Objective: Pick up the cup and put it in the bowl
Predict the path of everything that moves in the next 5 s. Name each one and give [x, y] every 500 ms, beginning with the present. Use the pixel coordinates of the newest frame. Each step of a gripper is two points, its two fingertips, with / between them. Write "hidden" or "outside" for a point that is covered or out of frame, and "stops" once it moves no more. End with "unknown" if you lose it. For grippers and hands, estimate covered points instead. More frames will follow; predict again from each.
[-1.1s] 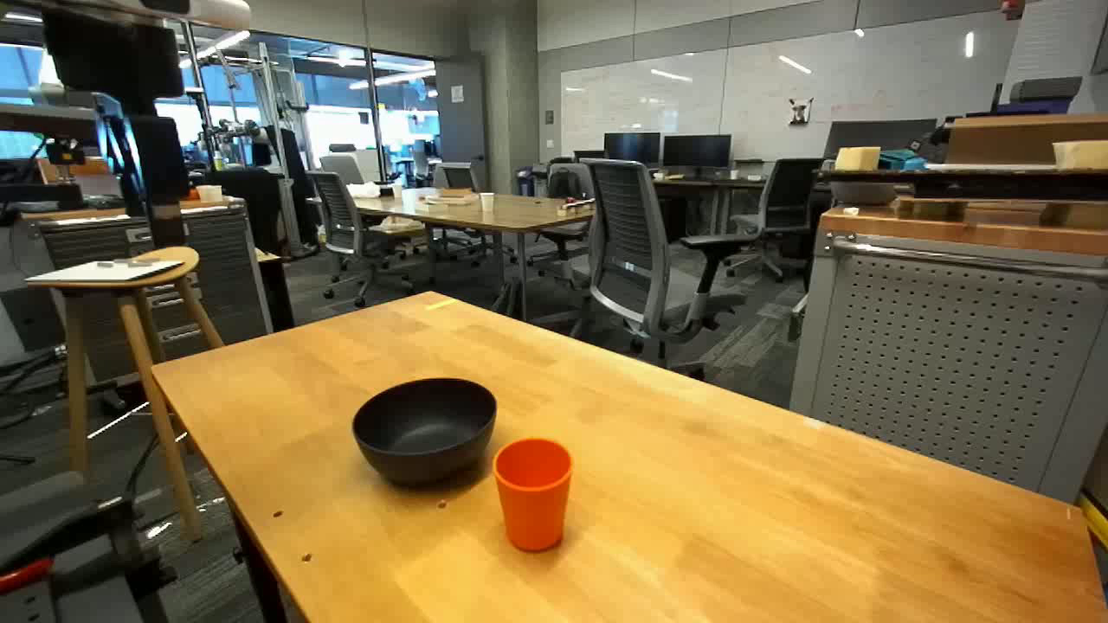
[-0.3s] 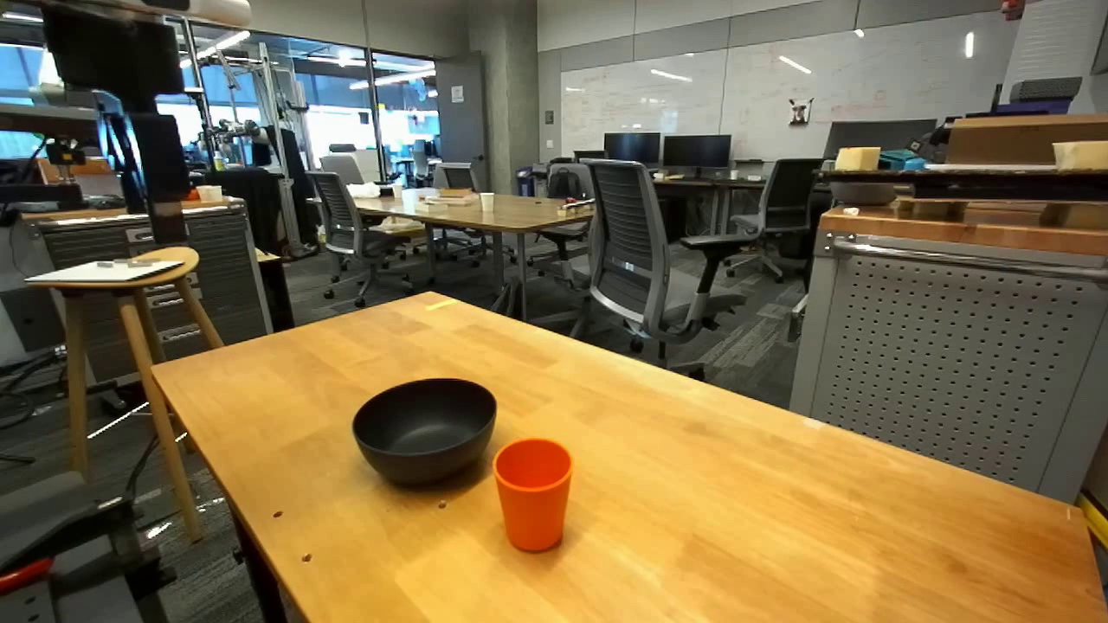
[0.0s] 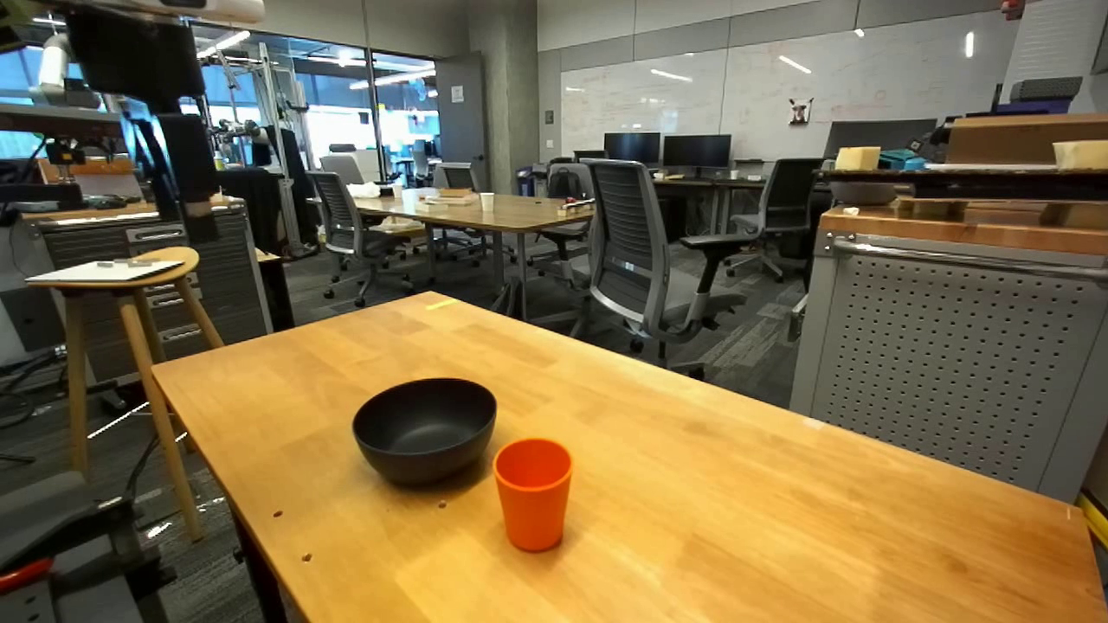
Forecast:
orange cup: [533, 493] [533, 493] [533, 493] [533, 493] [530, 490] [518, 478] [526, 434] [542, 372] [464, 318] [406, 371] [409, 411]
gripper: [205, 241]/[177, 221] [374, 312]/[346, 295] [489, 386]/[459, 366] [543, 422]/[514, 398] [528, 478]/[513, 445] [516, 479]/[513, 466] [520, 468]/[519, 464] [540, 371]/[538, 369] [465, 294]/[463, 292] [396, 353]/[395, 351] [401, 410]/[400, 409]

